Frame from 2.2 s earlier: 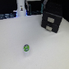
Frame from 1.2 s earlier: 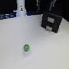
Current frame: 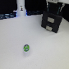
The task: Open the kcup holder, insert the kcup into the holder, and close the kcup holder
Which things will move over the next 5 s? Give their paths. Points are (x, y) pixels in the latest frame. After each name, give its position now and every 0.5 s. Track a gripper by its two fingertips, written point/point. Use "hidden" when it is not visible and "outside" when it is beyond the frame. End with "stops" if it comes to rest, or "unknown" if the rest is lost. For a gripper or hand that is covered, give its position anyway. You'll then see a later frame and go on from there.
black K-cup holder drawer with silver handle: (52, 19) (52, 19) (52, 19) (52, 19) (52, 19) (52, 19) (51, 20) (51, 21) (51, 22) (51, 24) (50, 25)
robot gripper with teal finger pads: (48, 11)/(58, 14) (48, 16)/(57, 19) (47, 20)/(56, 23) (47, 21)/(54, 24) (47, 21)/(54, 23) (47, 21)/(54, 23) (47, 23)/(54, 25) (46, 25)/(53, 27) (45, 27)/(53, 30) (44, 30)/(52, 33) (43, 32)/(52, 36)

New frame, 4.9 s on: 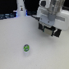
black K-cup holder drawer with silver handle: (50, 25) (50, 26) stops
robot gripper with teal finger pads: (43, 32)/(52, 36) (42, 34)/(51, 39) (40, 35)/(51, 42) (35, 37)/(44, 48) (30, 39)/(37, 52) (29, 41)/(33, 54) (27, 44)/(30, 57) (27, 45)/(28, 57) (27, 46)/(28, 57) (27, 48)/(28, 54) (27, 48)/(27, 53)

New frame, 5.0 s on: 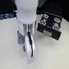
white K-cup with green lid: (26, 50) (31, 43) (36, 36) (41, 29) (48, 20) (53, 16) (56, 14) (56, 15) (54, 16) (53, 17) (52, 17)
robot gripper with teal finger pads: (27, 48)/(27, 53) (31, 40)/(33, 46) (36, 32)/(39, 38) (40, 25)/(44, 30) (46, 15)/(52, 19) (51, 12)/(57, 15) (53, 11)/(59, 13) (53, 12)/(59, 14) (52, 14)/(58, 16) (51, 14)/(56, 16) (50, 14)/(56, 16)

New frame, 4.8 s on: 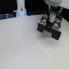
white K-cup with green lid: (53, 17) (52, 17) (52, 17) (51, 19) (51, 20) (51, 23) (50, 23) stops
robot gripper with teal finger pads: (50, 14)/(56, 16) (50, 14)/(55, 16) (49, 15)/(55, 17) (49, 17)/(54, 19) (48, 19)/(54, 21) (48, 21)/(54, 23) (48, 19)/(57, 22) (48, 18)/(59, 20) (47, 18)/(59, 20) (44, 22)/(57, 25) (43, 29)/(56, 34)

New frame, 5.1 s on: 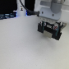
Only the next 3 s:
black K-cup holder drawer with silver handle: (50, 26) (50, 26) (50, 26) (50, 25) (51, 23) (51, 21) (52, 19)
robot gripper with teal finger pads: (43, 31)/(56, 36) (42, 36)/(56, 40) (42, 38)/(53, 38) (44, 37)/(54, 35) (48, 34)/(57, 32) (50, 29)/(58, 27) (53, 24)/(58, 22)

